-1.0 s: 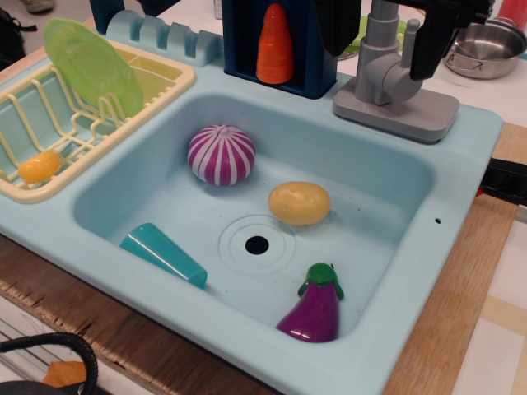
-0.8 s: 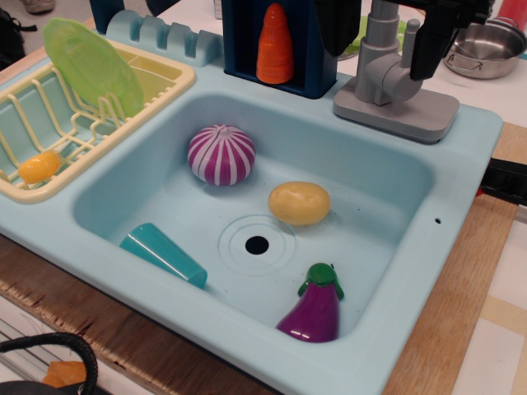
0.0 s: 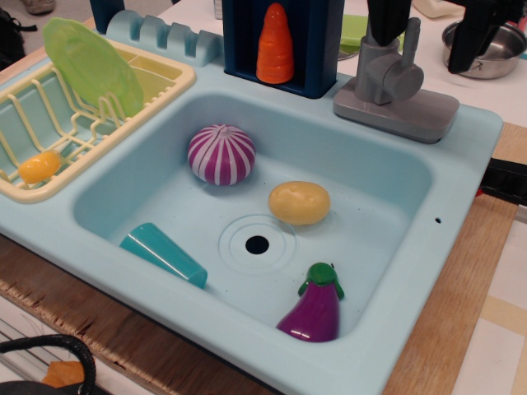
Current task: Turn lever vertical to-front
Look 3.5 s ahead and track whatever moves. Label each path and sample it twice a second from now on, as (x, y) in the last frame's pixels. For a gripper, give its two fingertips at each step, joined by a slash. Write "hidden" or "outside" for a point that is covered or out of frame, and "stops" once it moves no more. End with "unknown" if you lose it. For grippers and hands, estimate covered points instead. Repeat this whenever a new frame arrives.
gray faucet lever: (405, 66) (405, 66) (405, 66) (398, 77) (394, 81) (391, 84) stops
black robot gripper: (385, 44)/(457, 72) (393, 48)/(433, 63) (395, 53)/(413, 60) (371, 76)/(392, 82) (363, 86)/(385, 90) (357, 91)/(378, 95) (351, 97)/(372, 100) (244, 227)/(259, 230)

